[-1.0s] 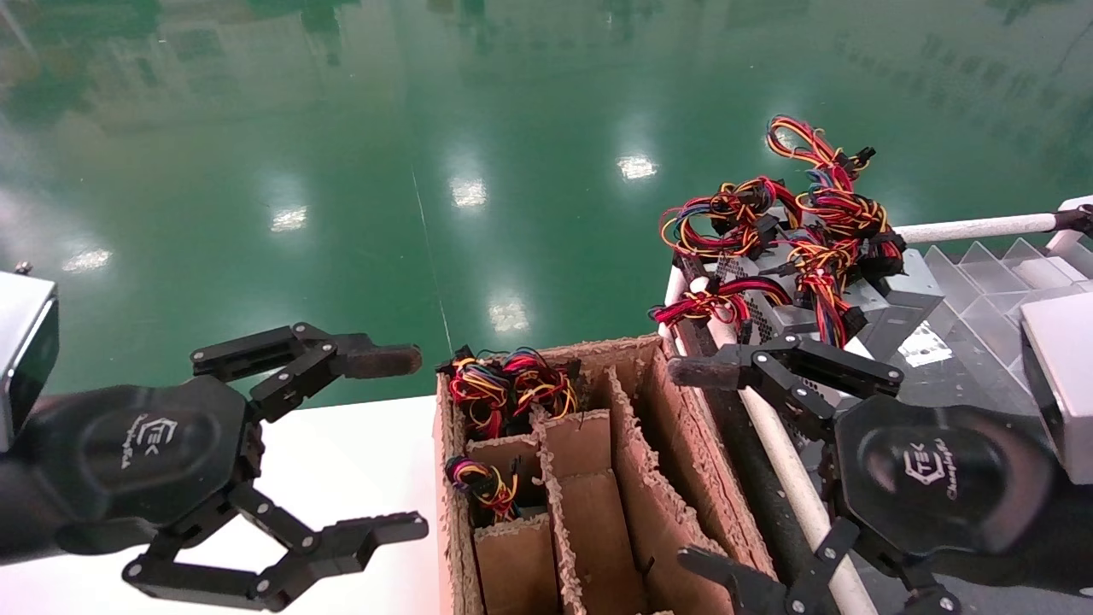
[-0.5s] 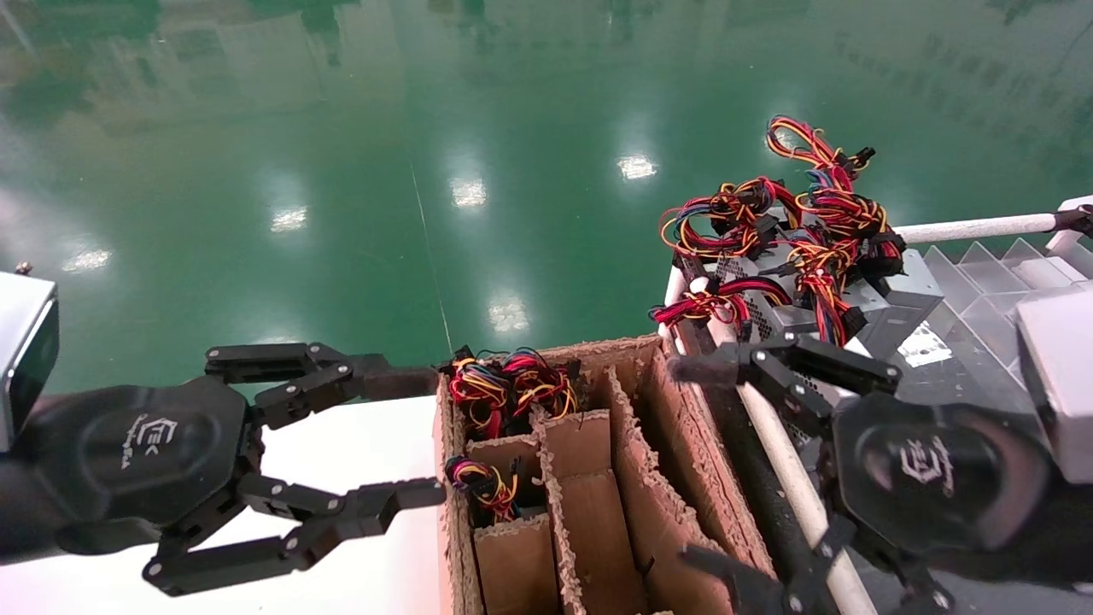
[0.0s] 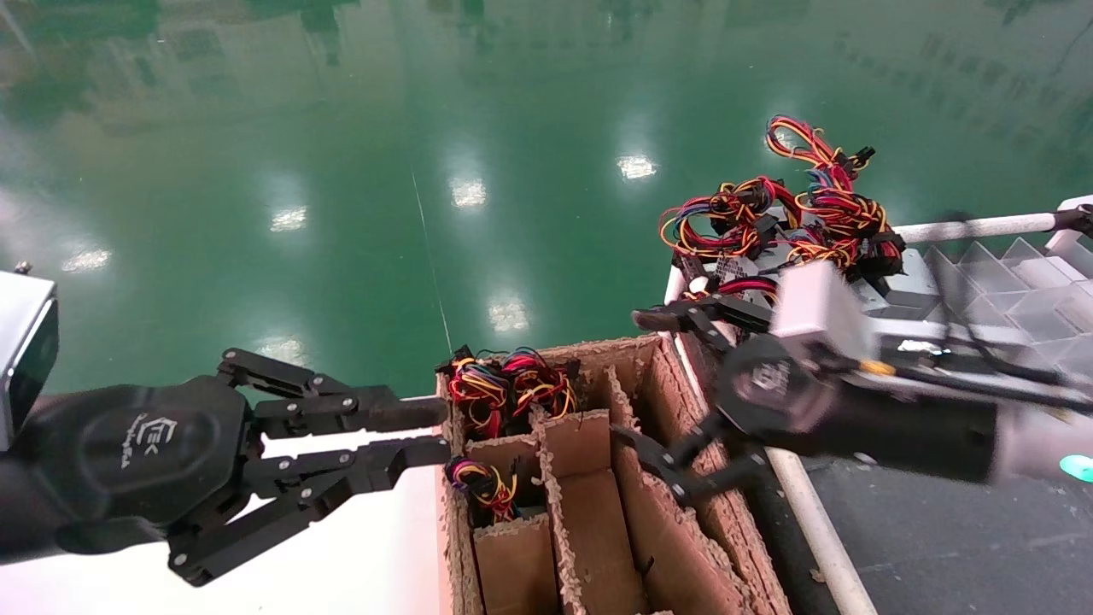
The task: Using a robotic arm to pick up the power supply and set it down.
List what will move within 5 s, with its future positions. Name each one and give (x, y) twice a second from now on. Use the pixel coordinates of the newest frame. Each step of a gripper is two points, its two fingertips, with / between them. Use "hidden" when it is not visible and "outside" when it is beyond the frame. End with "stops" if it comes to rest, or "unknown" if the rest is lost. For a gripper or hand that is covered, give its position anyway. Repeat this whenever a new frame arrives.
grey power supply with coloured cables: (565, 430) (565, 430) (565, 430) (565, 430) (565, 430) (566, 426) (568, 418) (570, 410) (583, 358) (658, 190) (961, 145)
robot's left gripper: (447, 459)/(446, 406) (450, 438)/(449, 426) (450, 438)/(449, 426) (448, 457)/(447, 408) (435, 497)/(435, 378) (416, 531)/(419, 356) stops
robot's right gripper: (599, 441)/(625, 349) (553, 427)/(572, 350) (538, 418)/(551, 344) (528, 413)/(539, 346) (521, 405)/(527, 363) (521, 390)/(523, 376) (516, 379)/(517, 375) (518, 334)/(518, 330) (558, 194)/(560, 190) outside outside

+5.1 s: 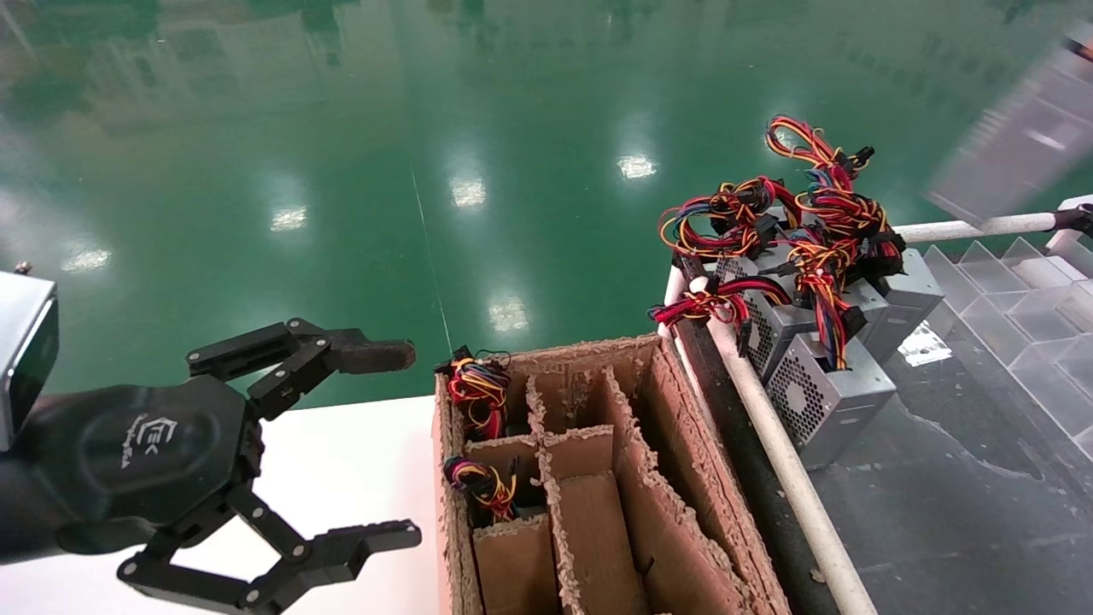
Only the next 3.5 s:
grey power supply with coloured cables: (1021, 137) (991, 219) (961, 301) (931, 383) (898, 366) stops
robot's right gripper: outside outside outside (1022, 175)/(1025, 173) (941, 170)/(944, 169) (911, 185)/(913, 184) (921, 201)/(927, 198) (953, 179)/(977, 166)

